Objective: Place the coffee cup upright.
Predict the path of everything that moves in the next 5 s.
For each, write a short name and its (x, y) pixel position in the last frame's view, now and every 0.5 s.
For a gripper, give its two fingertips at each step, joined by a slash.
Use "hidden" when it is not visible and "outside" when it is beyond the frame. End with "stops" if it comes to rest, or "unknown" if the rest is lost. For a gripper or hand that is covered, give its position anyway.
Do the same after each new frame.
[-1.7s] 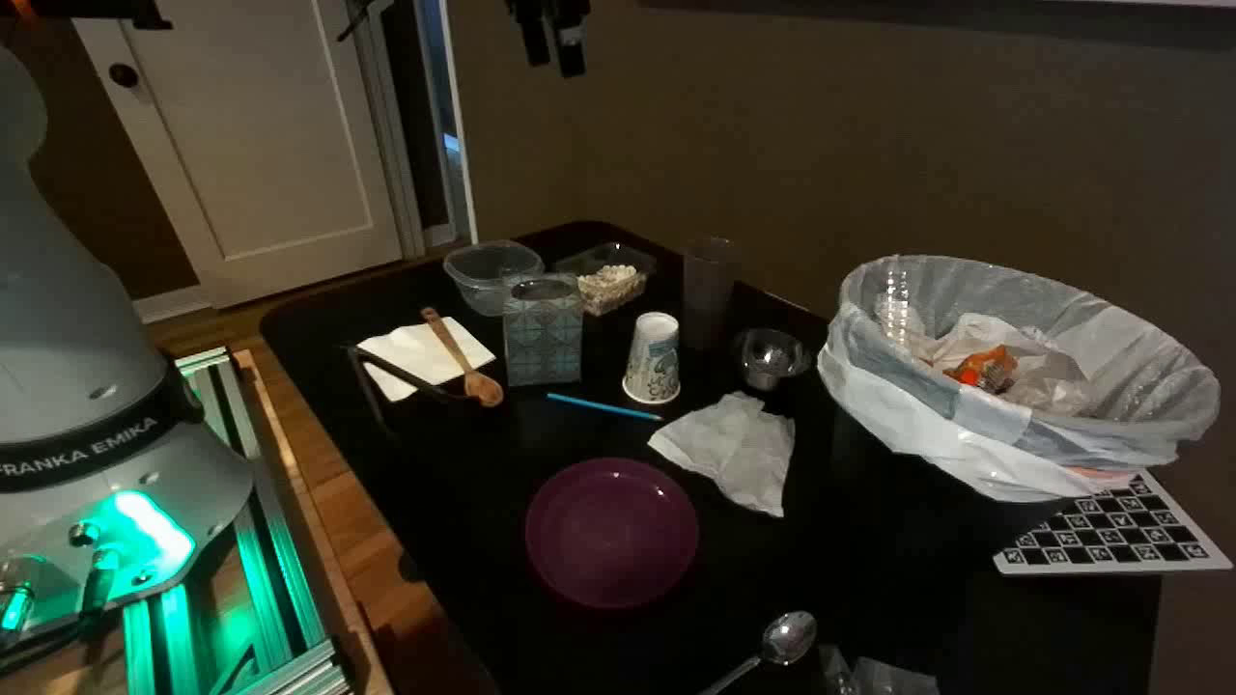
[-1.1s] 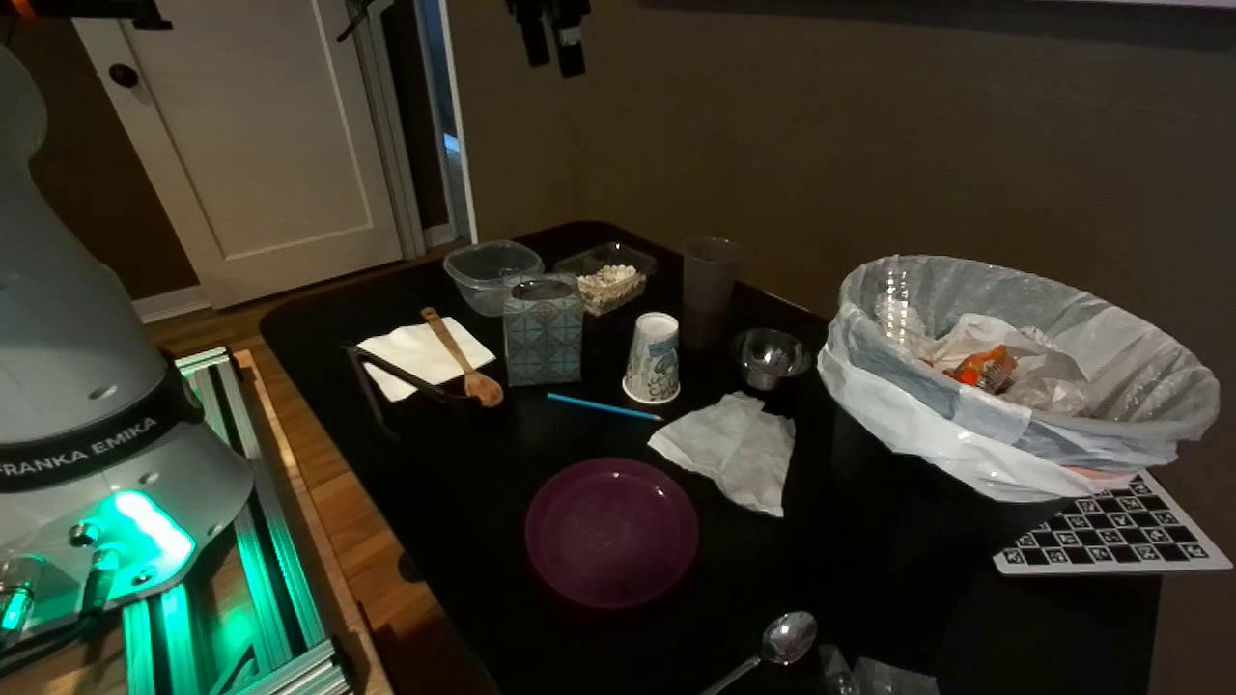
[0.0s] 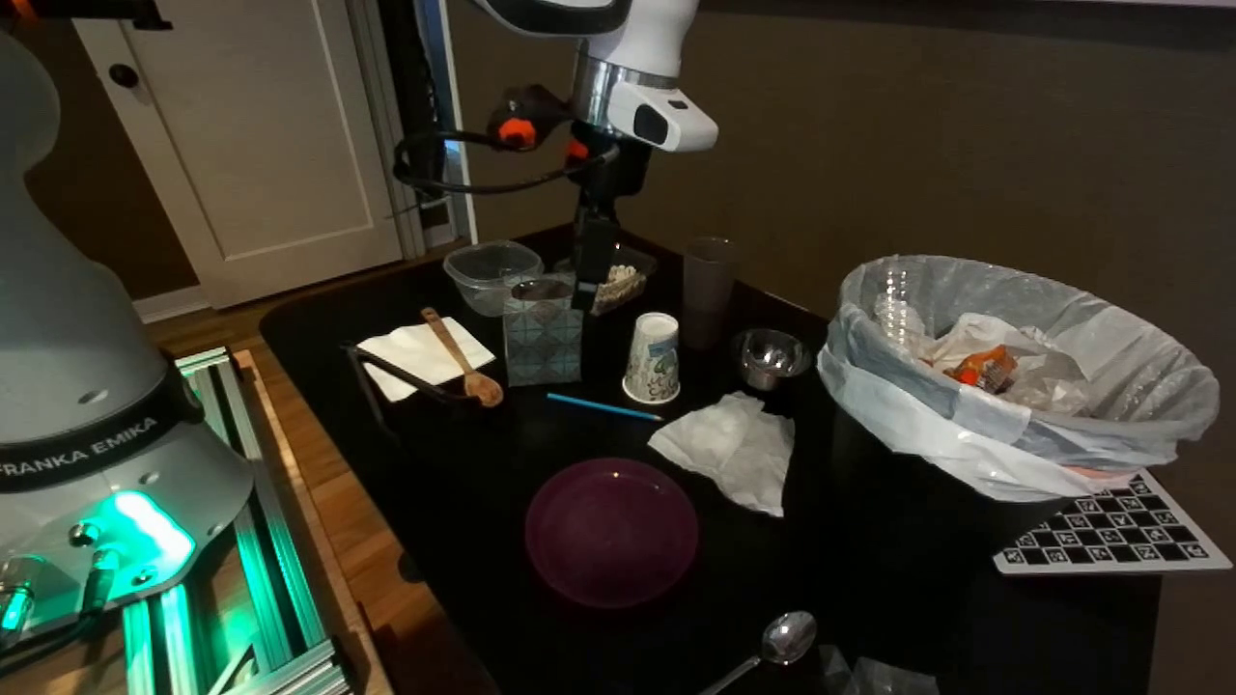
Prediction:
gripper: (583, 308)/(580, 269) (590, 329)/(591, 287) (626, 372)/(632, 328) (666, 353)/(668, 311) (667, 351)/(672, 311) (669, 353)/(674, 315) (662, 346)/(665, 311) (665, 347)/(668, 314) (664, 343)/(666, 320) (654, 332)/(654, 309) (655, 329)/(653, 307)

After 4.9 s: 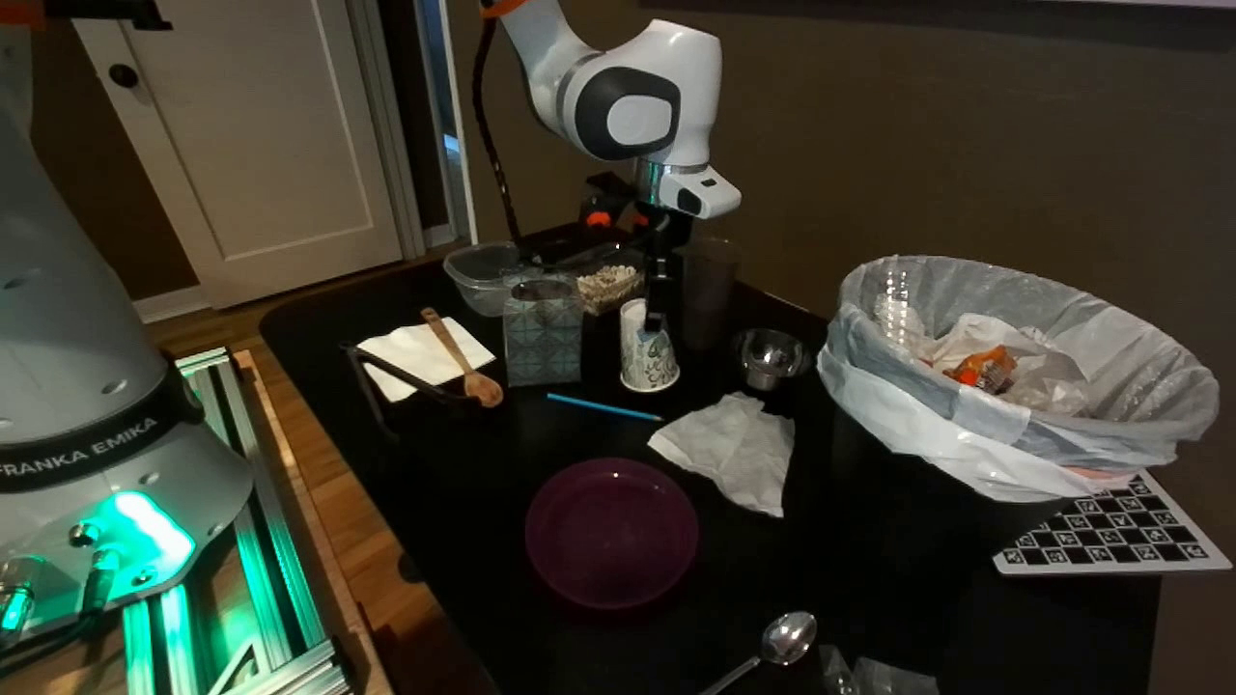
white printed paper coffee cup: (647, 347) (661, 353) (676, 358) (662, 361) (643, 364) stops
gripper: (653, 328)/(651, 306) (666, 337)/(664, 315) (676, 337)/(672, 315) (670, 339)/(665, 313) (653, 350)/(647, 319) (656, 353)/(651, 321) (691, 361)/(690, 327) (683, 371)/(693, 337) (674, 374)/(687, 344) (676, 376)/(682, 366) (679, 371)/(680, 370)

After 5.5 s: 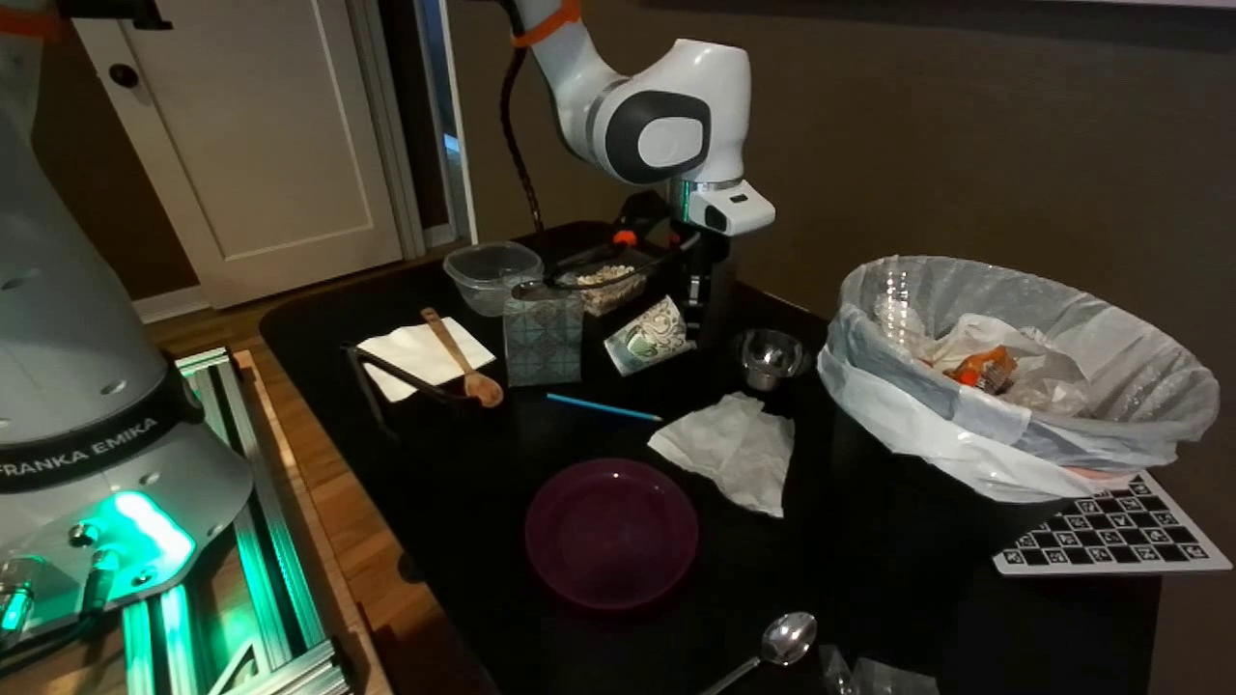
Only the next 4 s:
gripper: (694, 338)/(694, 337) (700, 318)/(700, 317) (695, 315)/(695, 314) (693, 323)/(692, 321) (694, 325)/(694, 323) (700, 334)/(699, 321) (698, 313)/(693, 276) (673, 312)/(667, 270) (671, 342)/(668, 298)

